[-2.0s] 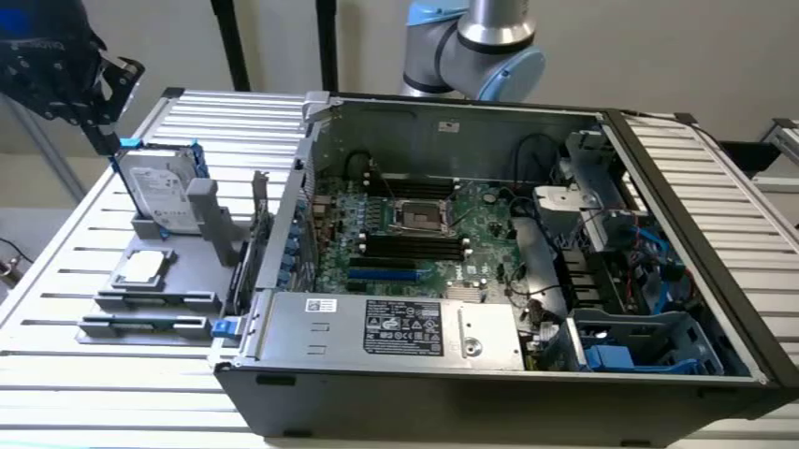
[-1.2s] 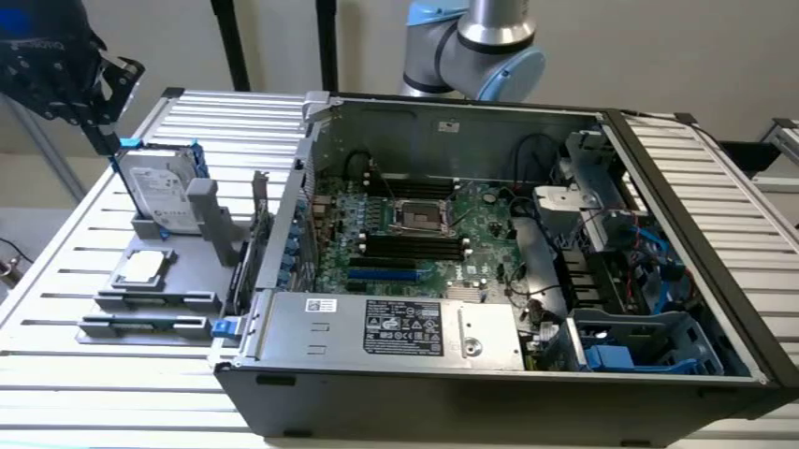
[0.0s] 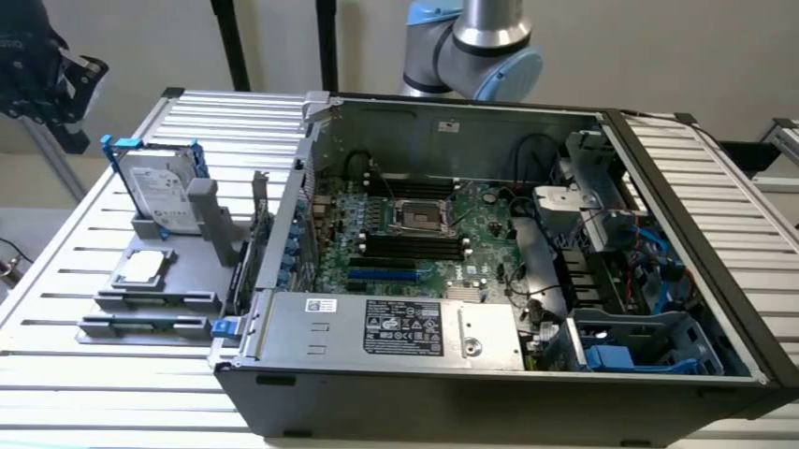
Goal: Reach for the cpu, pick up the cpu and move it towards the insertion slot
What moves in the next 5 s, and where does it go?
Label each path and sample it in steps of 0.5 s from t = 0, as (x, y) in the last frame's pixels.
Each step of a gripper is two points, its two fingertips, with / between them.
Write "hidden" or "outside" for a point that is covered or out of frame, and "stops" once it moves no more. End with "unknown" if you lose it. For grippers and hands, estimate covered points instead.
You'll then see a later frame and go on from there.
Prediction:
black two-finger gripper: (74, 152)/(85, 150) (72, 151)/(84, 150) (69, 152)/(88, 151) (62, 155)/(98, 156) (56, 158)/(108, 160) (57, 164)/(115, 167) (62, 171)/(119, 173) (67, 178)/(123, 181) (73, 186)/(128, 188) (77, 192)/(131, 195) (81, 199)/(134, 201)

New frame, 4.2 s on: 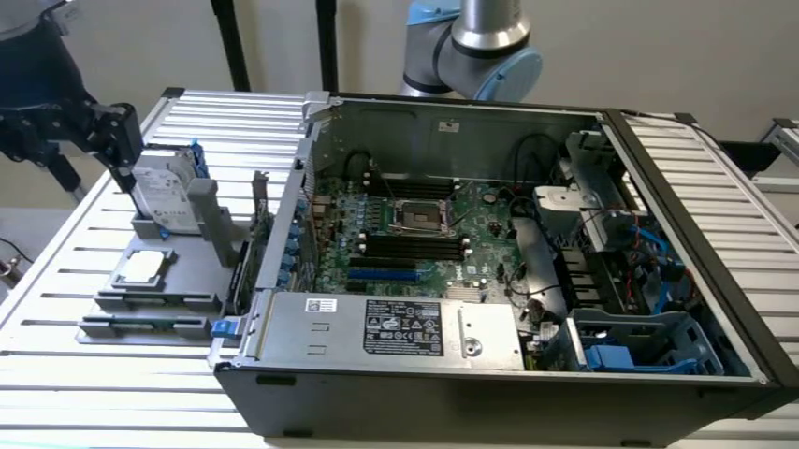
black two-finger gripper: (75, 188)/(130, 191) (78, 195)/(133, 197) (82, 202)/(135, 203) (85, 208)/(138, 210) (89, 214)/(141, 215) (92, 220)/(144, 221) (95, 225)/(146, 227) (98, 230)/(148, 231) (100, 234)/(150, 236) (102, 239)/(151, 240) (104, 244)/(153, 245)

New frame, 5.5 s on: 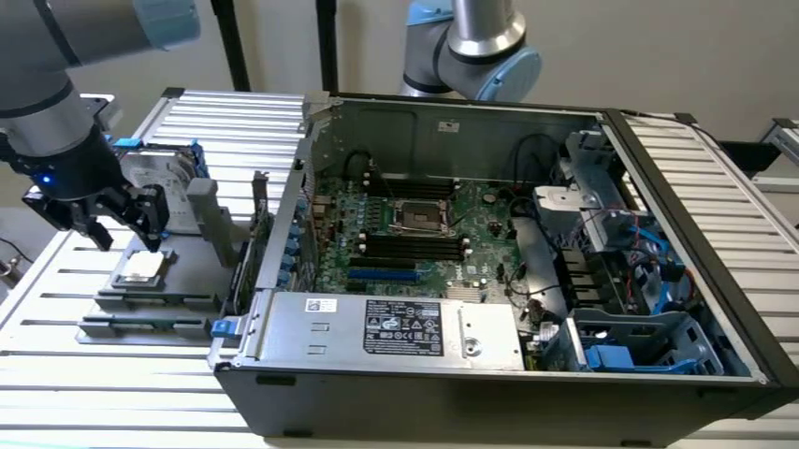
black two-finger gripper: (106, 248)/(155, 249) (110, 252)/(157, 254) (113, 256)/(160, 259) (115, 260)/(162, 262) (117, 263)/(164, 264) stops

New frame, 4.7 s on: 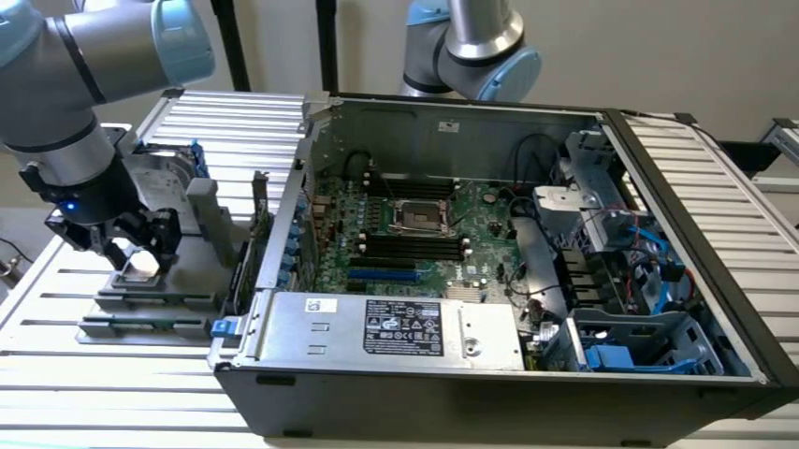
square silver CPU: (142, 267) (142, 267) (144, 266) (145, 266) (145, 266) (145, 266) (143, 264) (139, 257) (132, 247) (125, 235) (121, 222)
black two-finger gripper: (121, 268)/(166, 268) (121, 268)/(166, 268) (124, 268)/(164, 269) (126, 268)/(164, 269) (126, 268)/(164, 269) (126, 268)/(164, 269) (125, 266)/(162, 267) (121, 259)/(159, 261) (113, 249)/(152, 250) (106, 237)/(147, 238) (102, 224)/(144, 226)

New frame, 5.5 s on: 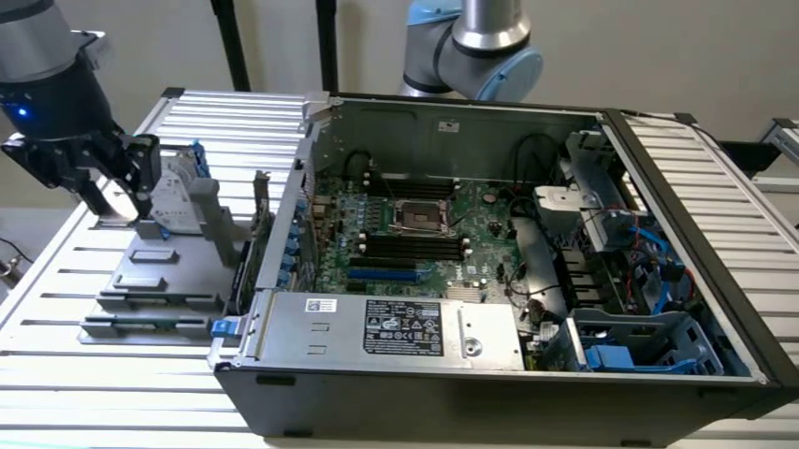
square silver CPU: (120, 210) (130, 196) (143, 183) (160, 172) (176, 161) (193, 150) (213, 142) (237, 140) (260, 138) (285, 137) (308, 136)
black two-finger gripper: (100, 212)/(144, 213) (109, 197)/(155, 199) (121, 184)/(168, 186) (137, 172)/(185, 175) (153, 161)/(202, 163) (170, 149)/(219, 152) (190, 141)/(240, 145) (212, 139)/(263, 143) (236, 138)/(287, 142) (260, 138)/(311, 141) (283, 138)/(334, 140)

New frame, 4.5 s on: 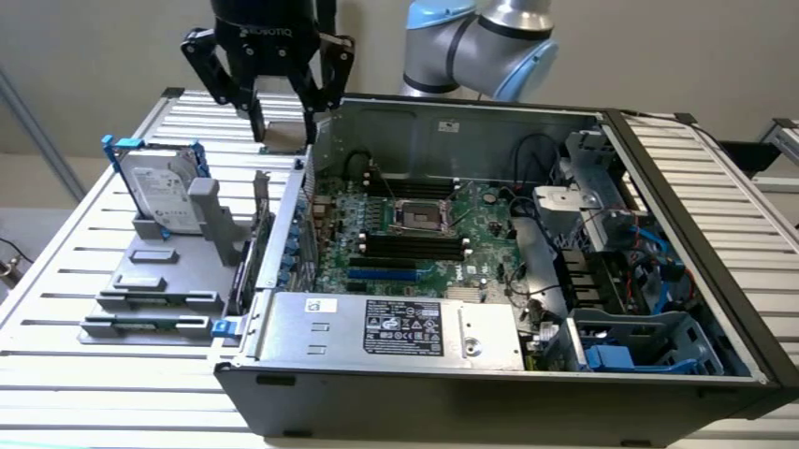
square silver CPU: (285, 137) (308, 136) (332, 135) (354, 135) (370, 133) (383, 130) (396, 127) (411, 128) (421, 130) (427, 132) (428, 132)
black two-finger gripper: (260, 138)/(311, 141) (283, 138)/(334, 140) (307, 137)/(357, 140) (330, 137)/(379, 140) (346, 135)/(393, 138) (361, 133)/(406, 135) (374, 131)/(418, 133) (390, 131)/(433, 133) (400, 133)/(442, 136) (407, 136)/(448, 138) (408, 135)/(449, 138)

